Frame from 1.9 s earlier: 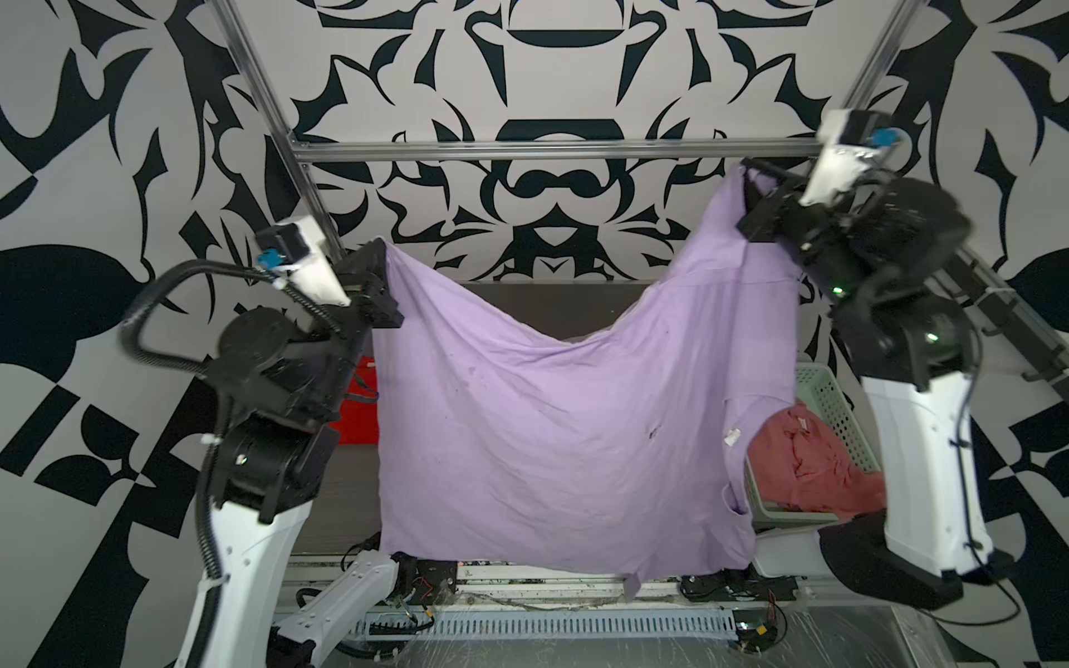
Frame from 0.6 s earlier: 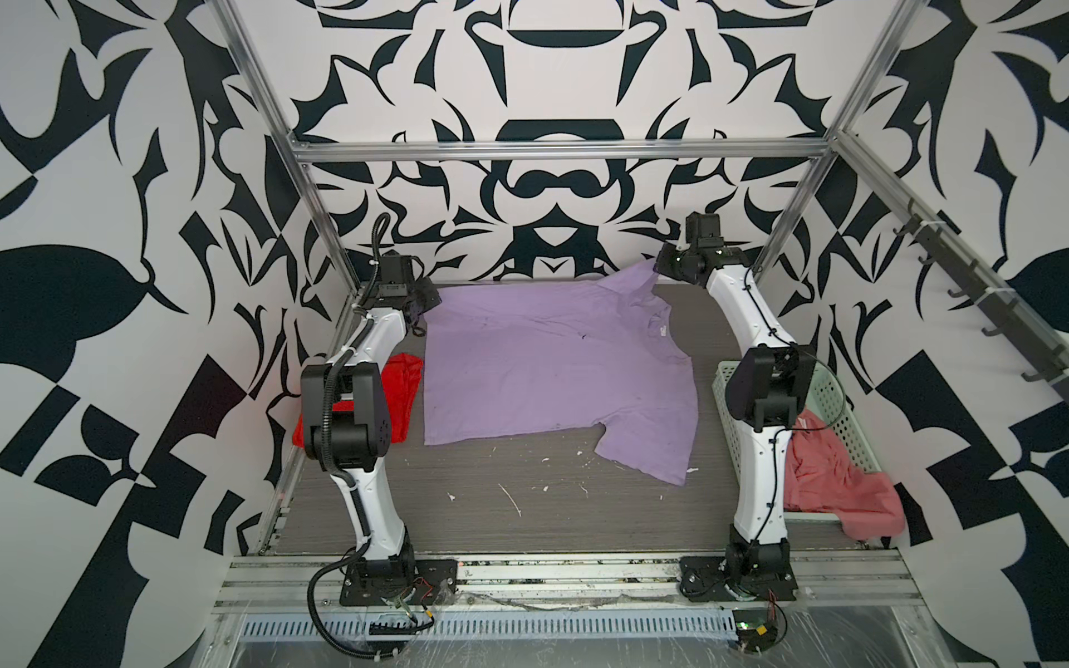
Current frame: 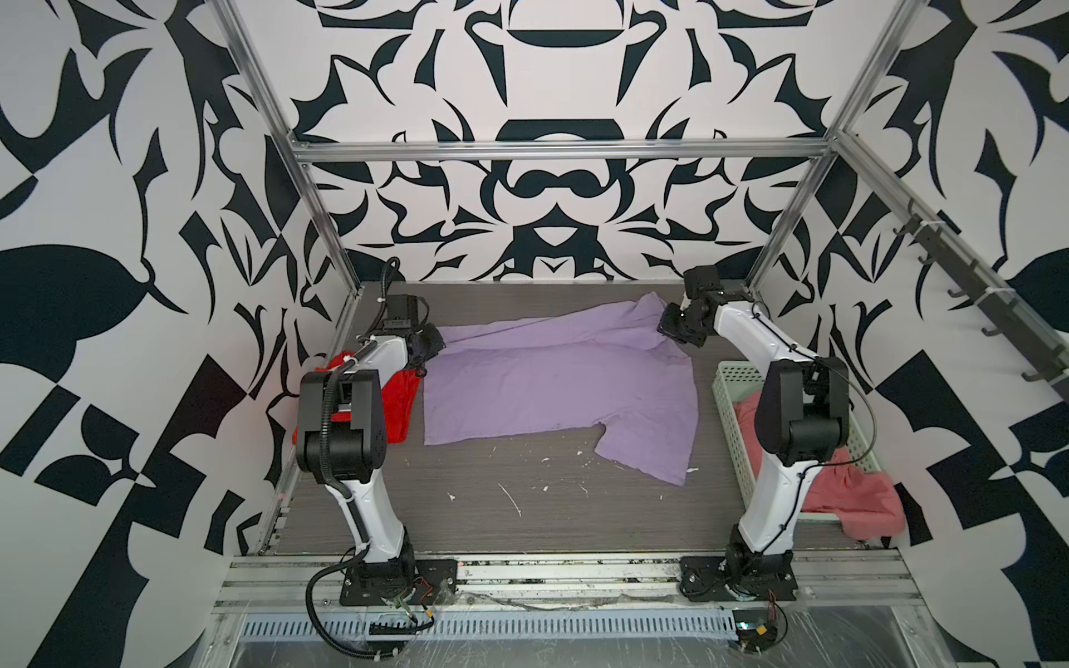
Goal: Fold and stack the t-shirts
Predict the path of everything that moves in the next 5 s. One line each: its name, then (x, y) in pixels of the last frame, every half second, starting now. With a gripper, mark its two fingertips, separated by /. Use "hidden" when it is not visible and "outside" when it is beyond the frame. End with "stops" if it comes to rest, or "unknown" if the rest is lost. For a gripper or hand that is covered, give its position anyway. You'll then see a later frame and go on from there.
robot's left gripper: (432, 346)/(433, 346) (432, 280)/(432, 280) (438, 293)/(438, 293) (430, 313)/(430, 312) (429, 333)/(429, 333) (430, 345)/(431, 344) (419, 348)/(433, 336) (413, 327)/(433, 311) (451, 328)/(467, 313) (451, 328)/(465, 311) (449, 315)/(461, 297)
robot's right gripper: (668, 332)/(668, 333) (674, 265)/(674, 265) (650, 260)/(651, 260) (656, 273)/(656, 273) (657, 325)/(657, 325) (665, 334)/(665, 334) (670, 335)/(672, 337) (685, 301)/(691, 306) (636, 304)/(639, 307) (649, 327)/(650, 328) (663, 338)/(665, 339)

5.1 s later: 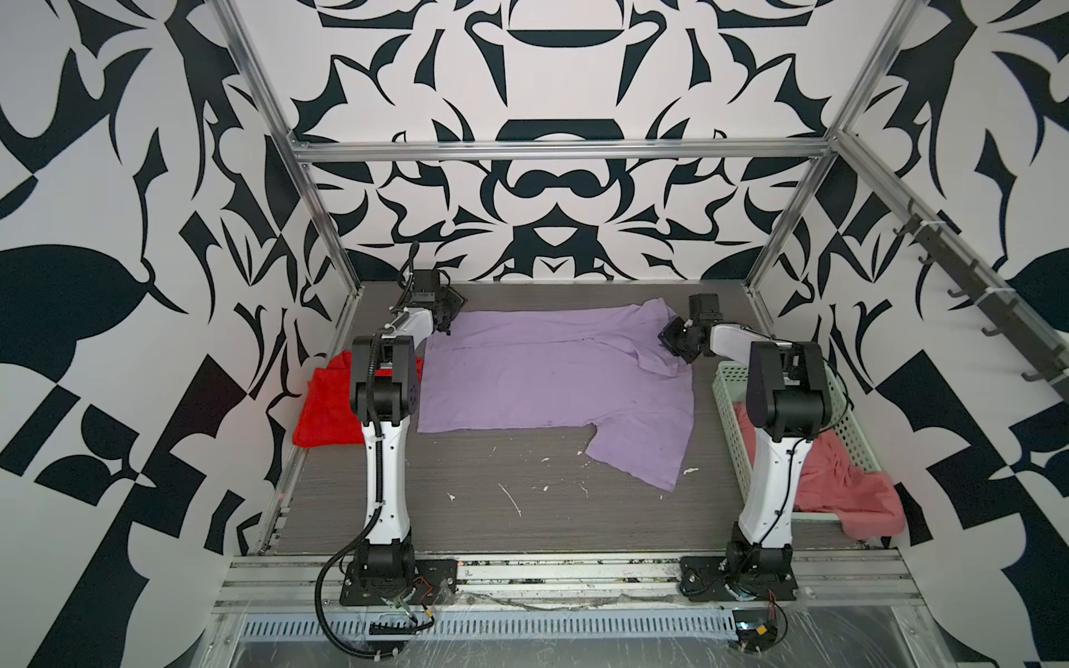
purple t-shirt: (566, 379) (568, 381) (568, 381) (568, 381) (568, 381) (568, 381) (568, 381) (566, 378) (560, 370) (556, 357) (558, 349)
robot's left gripper: (450, 314)/(461, 297) (439, 306)/(458, 285) (414, 402)/(440, 380) (412, 440)/(433, 420) (420, 424)/(429, 414) (426, 421)/(426, 421) (425, 422)/(426, 421) (425, 423)/(425, 423) (425, 410)/(425, 410) (428, 366)/(428, 365) (431, 353)/(431, 352)
robot's right gripper: (665, 342)/(666, 343) (686, 311)/(695, 319) (672, 388)/(692, 405) (671, 438)/(698, 463) (676, 454)/(698, 478) (668, 477)/(688, 497) (666, 484)/(680, 501) (659, 483)/(661, 485) (661, 448)/(662, 449) (652, 336)/(652, 336) (642, 294)/(642, 294)

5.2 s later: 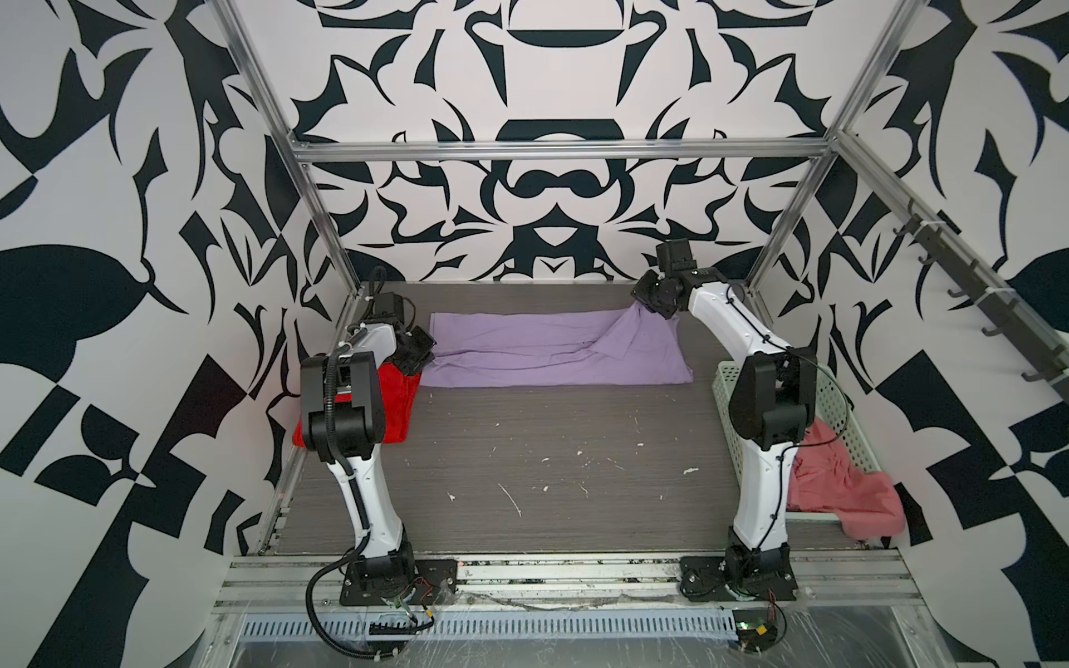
purple t-shirt: (560, 347) (559, 347) (557, 347) (556, 346) (556, 346) (556, 346) (556, 350) (558, 364) (565, 380) (566, 389) (565, 389)
robot's left gripper: (432, 357)/(432, 357) (426, 361)/(426, 361) (427, 354)/(427, 353) (416, 356)/(428, 342) (420, 342)/(439, 322) (452, 355)/(470, 336) (453, 363)/(470, 343) (498, 432)/(515, 406) (570, 453)/(585, 428) (588, 471)/(610, 447) (546, 421)/(576, 403)
robot's right gripper: (642, 298)/(643, 298) (659, 302)/(659, 302) (651, 301)/(651, 302) (645, 293)/(653, 302) (647, 287)/(656, 295) (627, 338)/(632, 343) (622, 332)/(626, 336) (600, 300)/(603, 305) (554, 292)/(558, 298) (557, 275)/(562, 283) (577, 255)/(586, 264)

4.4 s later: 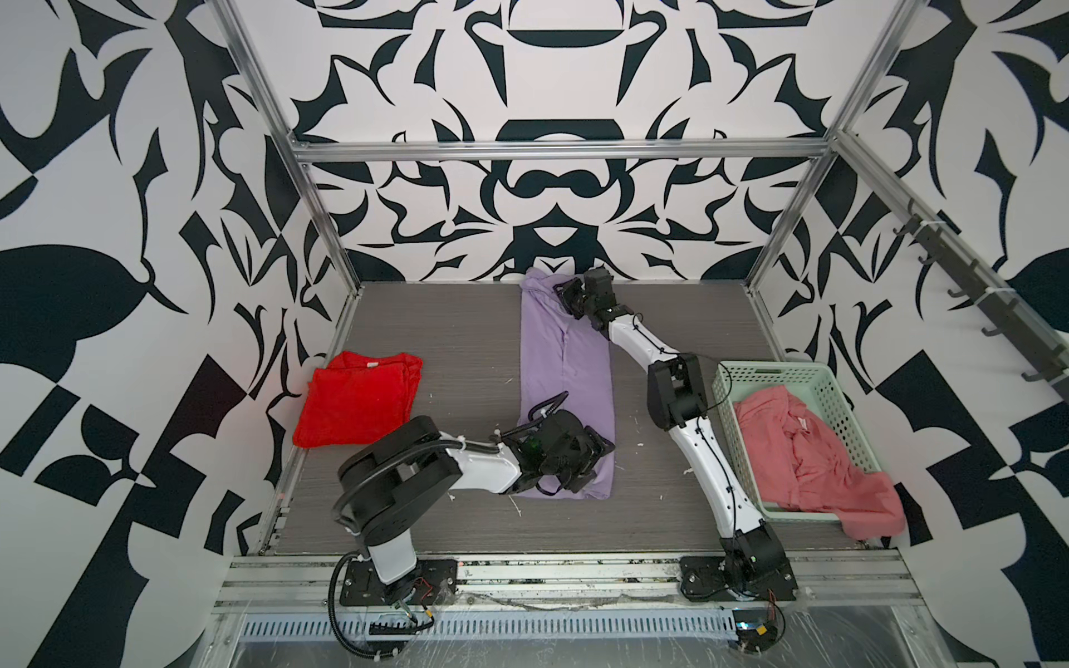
purple t-shirt: (566, 389) (565, 389) (565, 389) (565, 389) (565, 389) (564, 389) (562, 386) (561, 364) (561, 352) stops
robot's left gripper: (595, 473)/(614, 447) (569, 428)/(599, 409) (482, 485)/(516, 473) (490, 504)/(520, 495) (512, 489)/(529, 485) (514, 493)/(515, 493) (517, 494)/(518, 494) (527, 398)/(528, 398) (526, 358)/(526, 357) (529, 345)/(530, 344) (500, 351)/(518, 338)
robot's right gripper: (553, 284)/(558, 292) (572, 239)/(579, 247) (609, 409)/(626, 419) (623, 475)/(638, 487) (603, 491)/(619, 503) (616, 494)/(617, 495) (606, 493)/(607, 494) (603, 399)/(604, 399) (596, 357)/(597, 358) (599, 351)/(599, 352) (595, 330)/(609, 339)

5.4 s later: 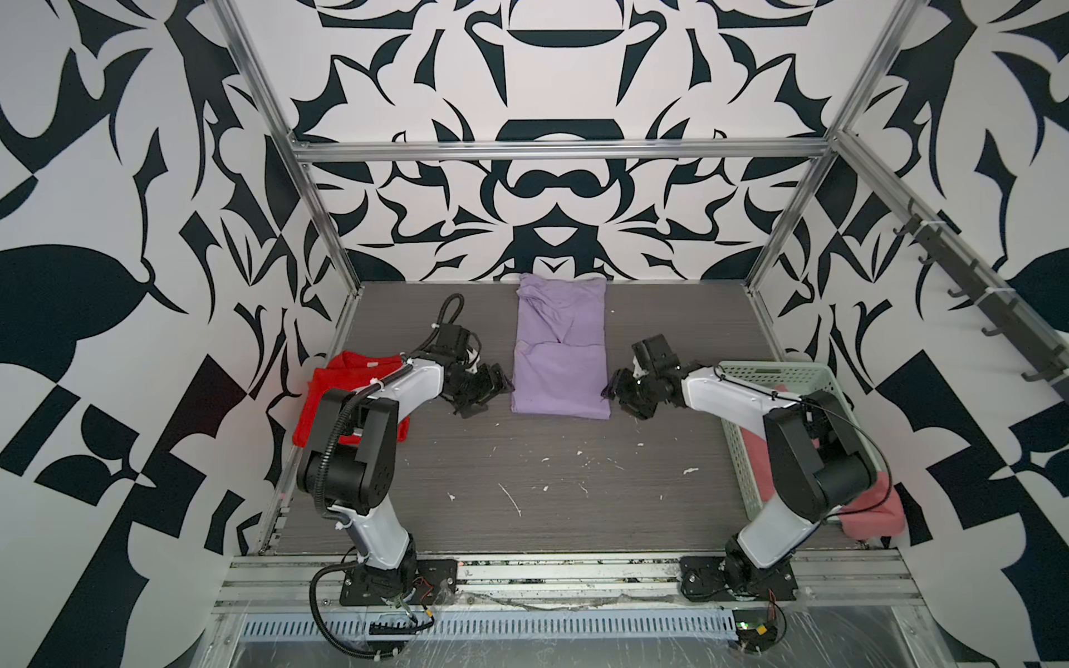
purple t-shirt: (561, 349) (561, 349) (561, 349) (550, 396) (551, 421) (549, 390) (549, 372) (553, 365) (553, 364) (553, 364) (532, 348)
robot's left gripper: (489, 407)/(515, 390) (510, 418)/(528, 399) (525, 409)/(525, 408) (517, 474)/(518, 473) (511, 492)/(512, 491) (524, 384)/(524, 383) (528, 329)/(528, 328) (524, 325)/(533, 311) (498, 319)/(513, 302) (540, 334)/(557, 317) (511, 326)/(526, 307)
robot's right gripper: (602, 394)/(621, 407) (590, 402)/(604, 418) (594, 413)/(594, 414) (594, 466)/(595, 467) (595, 491)/(596, 492) (572, 398)/(572, 398) (578, 353)/(579, 353) (591, 331)/(599, 343) (589, 316)/(601, 327) (575, 342)/(586, 350) (597, 334)/(605, 342)

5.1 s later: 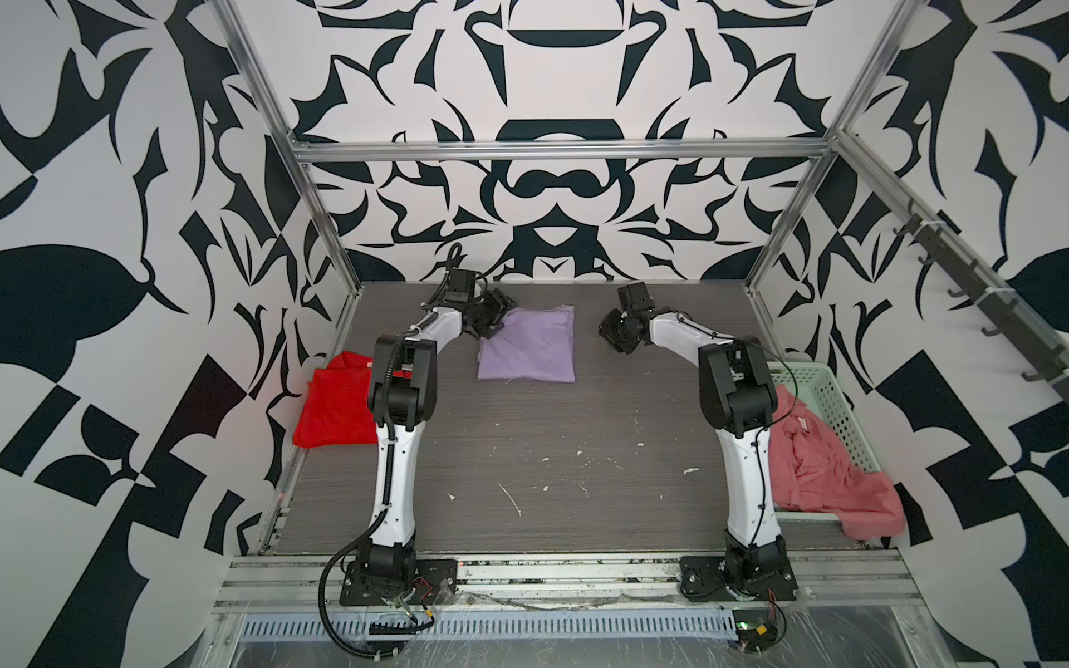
purple t-shirt: (528, 344) (533, 346) (585, 404) (598, 423) (588, 414) (588, 414) (588, 414) (585, 411) (575, 400) (575, 399) (563, 397)
robot's left gripper: (503, 323)/(517, 303) (513, 332)/(524, 312) (561, 385)/(575, 365) (569, 398)/(580, 375) (530, 385)/(534, 359) (510, 376)/(530, 358) (508, 430)/(539, 416) (538, 409)/(564, 397) (546, 406)/(566, 393) (548, 408)/(554, 402) (533, 391)/(537, 390)
robot's right gripper: (598, 332)/(607, 340) (588, 319)/(598, 327) (587, 348)/(600, 356) (602, 403)/(615, 410) (597, 400)/(609, 406) (589, 386)/(603, 392) (591, 402)/(609, 409) (584, 406)/(601, 413) (573, 395)/(589, 403) (570, 392)/(585, 401) (568, 387)/(585, 395)

